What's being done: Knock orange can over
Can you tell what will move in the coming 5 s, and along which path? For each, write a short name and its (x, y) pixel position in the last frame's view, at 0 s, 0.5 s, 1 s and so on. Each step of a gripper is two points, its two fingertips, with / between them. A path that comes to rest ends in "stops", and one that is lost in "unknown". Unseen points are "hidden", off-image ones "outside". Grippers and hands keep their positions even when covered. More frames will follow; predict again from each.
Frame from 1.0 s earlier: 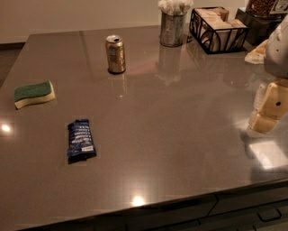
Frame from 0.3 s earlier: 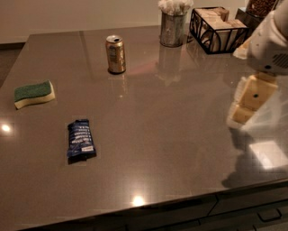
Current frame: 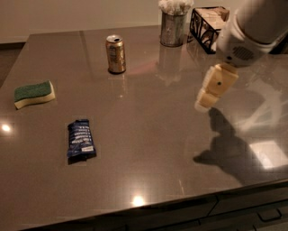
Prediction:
orange can: (116, 55) (116, 55) (116, 55) (116, 55) (116, 55) (116, 55) (116, 55) (116, 53) (119, 49) (124, 58) (129, 67)
robot gripper: (200, 109)/(213, 48) (165, 92)/(181, 44) (136, 79)/(158, 37) (119, 72)/(142, 34) (104, 67)/(129, 33) (98, 61)/(123, 32) (97, 56)/(118, 33) (104, 51)/(113, 41) (106, 47)/(114, 37) (112, 59)/(119, 47) (117, 70)/(123, 57)

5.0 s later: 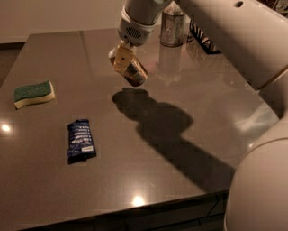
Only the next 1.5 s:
orange can: (129, 67) (130, 78) (132, 85) (126, 92)
robot gripper: (117, 70)/(123, 57) (122, 85)/(125, 69) (125, 94)/(126, 77) (126, 101)/(126, 82)

